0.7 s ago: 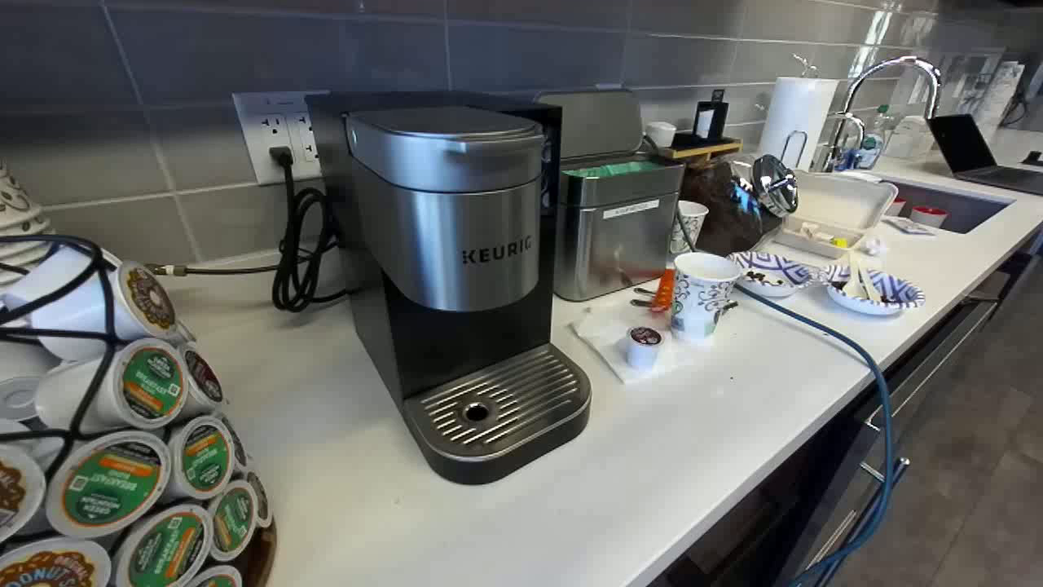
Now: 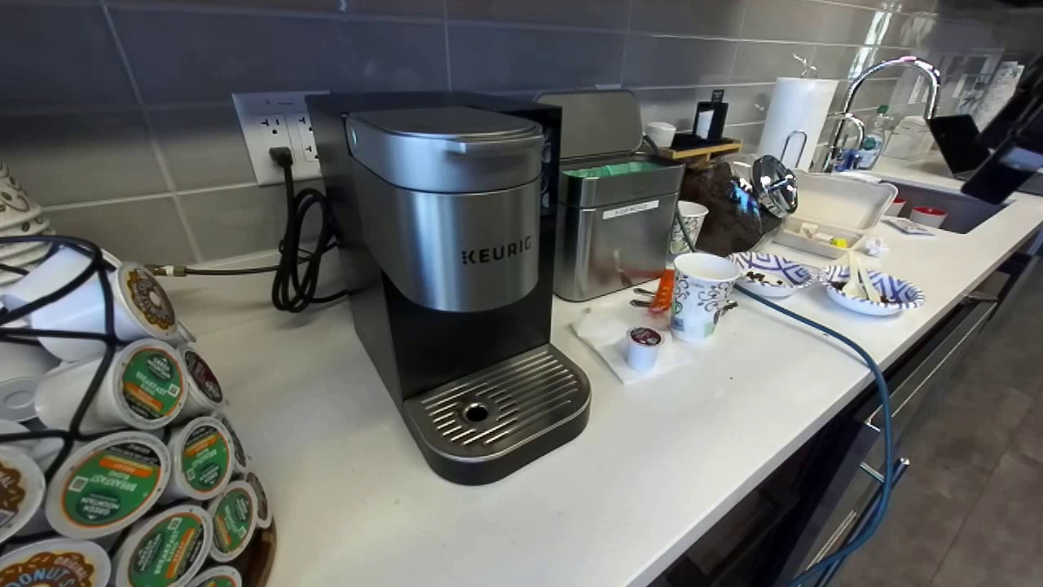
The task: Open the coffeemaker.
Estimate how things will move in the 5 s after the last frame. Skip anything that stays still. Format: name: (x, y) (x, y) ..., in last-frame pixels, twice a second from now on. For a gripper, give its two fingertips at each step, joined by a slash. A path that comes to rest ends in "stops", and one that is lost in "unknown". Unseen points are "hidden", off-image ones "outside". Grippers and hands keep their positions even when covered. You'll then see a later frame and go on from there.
silver coffeemaker lid: (445, 145) (445, 145) (445, 145) (445, 145) (445, 145) (445, 145) (445, 145) (445, 145) (445, 125) (445, 100) (437, 80)
gripper: (990, 147)/(979, 195) (848, 133)/(868, 202) (778, 107)/(841, 188) (716, 53)/(774, 147) outside/(675, 131) outside/(653, 132) (542, 2)/(610, 154) outside/(568, 126) (480, 5)/(537, 142) outside/(522, 129) outside

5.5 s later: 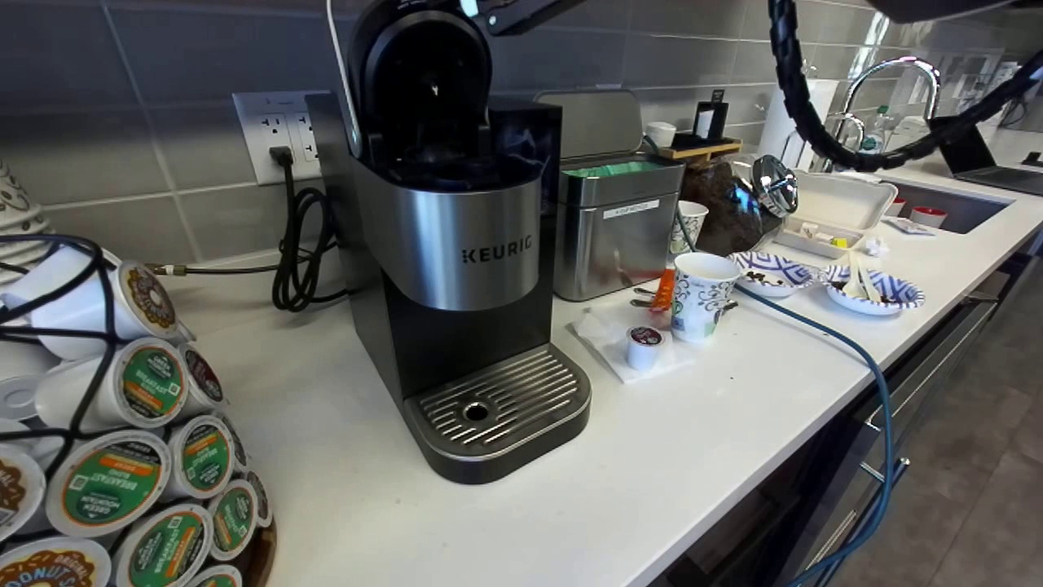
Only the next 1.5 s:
gripper: outside outside outside/(715, 85) (946, 78)/(990, 181)

